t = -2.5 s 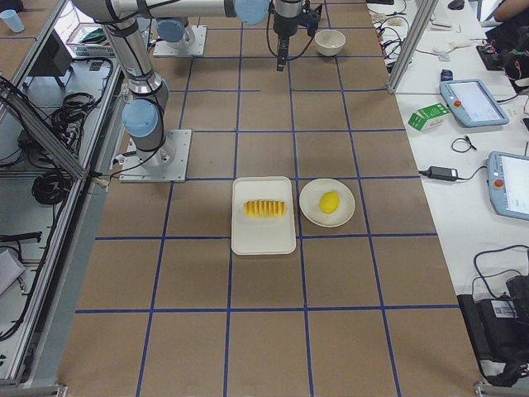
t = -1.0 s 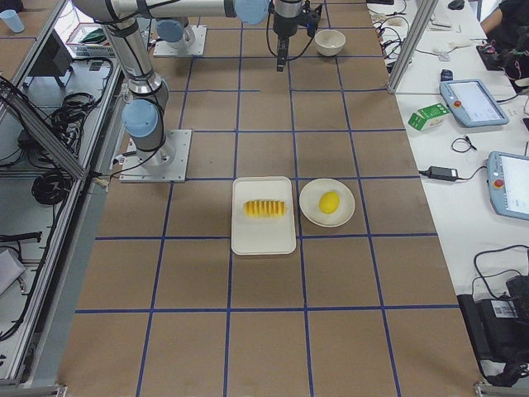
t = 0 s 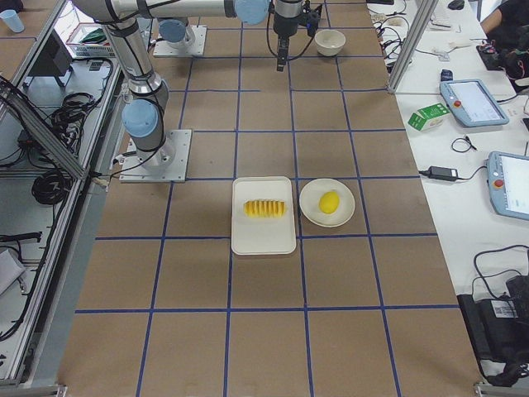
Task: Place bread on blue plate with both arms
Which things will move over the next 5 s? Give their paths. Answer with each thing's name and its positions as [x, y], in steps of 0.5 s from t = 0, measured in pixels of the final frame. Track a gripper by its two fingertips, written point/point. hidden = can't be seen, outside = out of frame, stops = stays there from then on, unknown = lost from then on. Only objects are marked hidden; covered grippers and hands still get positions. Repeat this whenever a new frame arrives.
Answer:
ridged yellow bread: [264, 208] [264, 208] [264, 208] [264, 208] [264, 208] [264, 208] [264, 208] [264, 208] [266, 207] [270, 204] [274, 201]
robot's right gripper: [281, 53]/[280, 70] [282, 56]/[281, 73] [288, 84]/[284, 103] [287, 128]/[281, 146] [282, 156]/[276, 174] [279, 176]/[274, 195] [272, 188]/[268, 209] [269, 196]/[266, 217] [265, 197]/[262, 218] [265, 202]/[262, 216] [272, 203]/[271, 206]

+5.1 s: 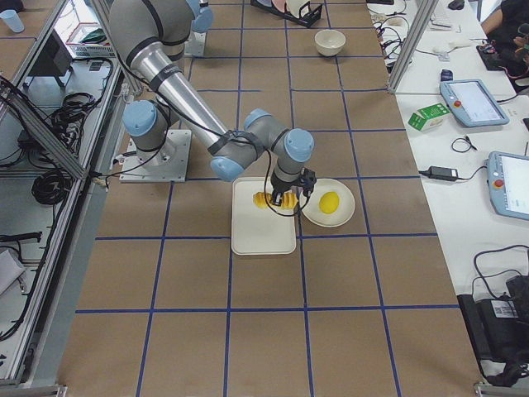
ridged yellow bread: [275, 200] [280, 182] [287, 158] [287, 156] [287, 153] [286, 144] [286, 137] [285, 130] [286, 120] [287, 106] [288, 92]
blue plate: hidden hidden hidden hidden hidden hidden hidden [300, 26] [297, 36] [293, 54] [288, 71]
robot's left gripper: outside outside outside outside outside outside outside [286, 4]/[286, 4] [292, 35]/[292, 35] [285, 52]/[285, 52] [276, 62]/[276, 62]
robot's right gripper: [274, 199]/[273, 202] [283, 175]/[282, 178] [284, 159]/[284, 161] [284, 157]/[284, 159] [284, 154]/[284, 157] [285, 146]/[285, 148] [284, 138]/[284, 140] [283, 131]/[283, 134] [283, 121]/[283, 123] [284, 108]/[284, 110] [287, 89]/[286, 91]

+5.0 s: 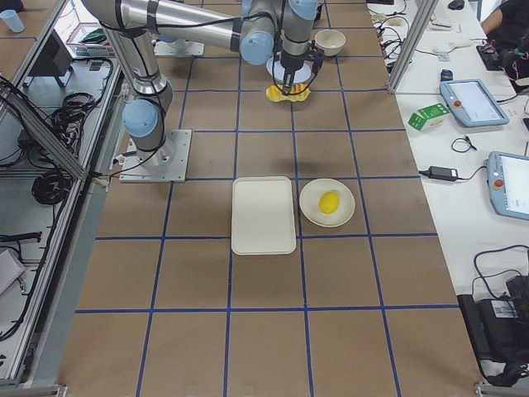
ridged yellow bread: [288, 93] [289, 81] [292, 75] [295, 70] [290, 75] [285, 79] [282, 81] [280, 83] stops
blue plate: [288, 69] [279, 84] stops
robot's left gripper: [277, 61]/[277, 61] [272, 69]/[272, 69] [277, 61]/[281, 63] [289, 15]/[296, 23] outside outside stops
robot's right gripper: [287, 90]/[286, 92] [287, 82]/[286, 84] [289, 73]/[288, 75] [293, 70]/[292, 71] [286, 74]/[286, 75] [284, 80]/[284, 81] [280, 80]/[280, 82] [278, 84]/[277, 85] [279, 80]/[278, 86] [286, 65]/[283, 79] [295, 58]/[293, 74]

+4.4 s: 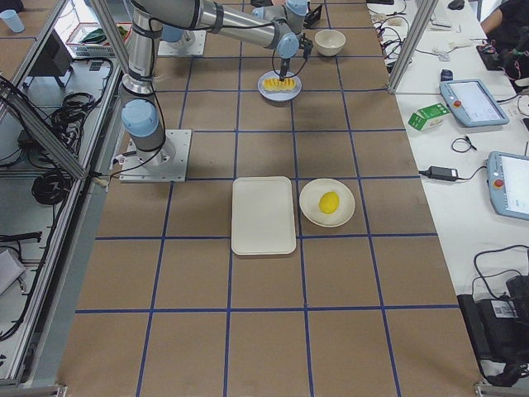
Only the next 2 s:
robot's right gripper: [284, 68]/[282, 80] [293, 59]/[291, 75] [291, 57]/[288, 73] [288, 55]/[284, 71] [287, 59]/[283, 74]

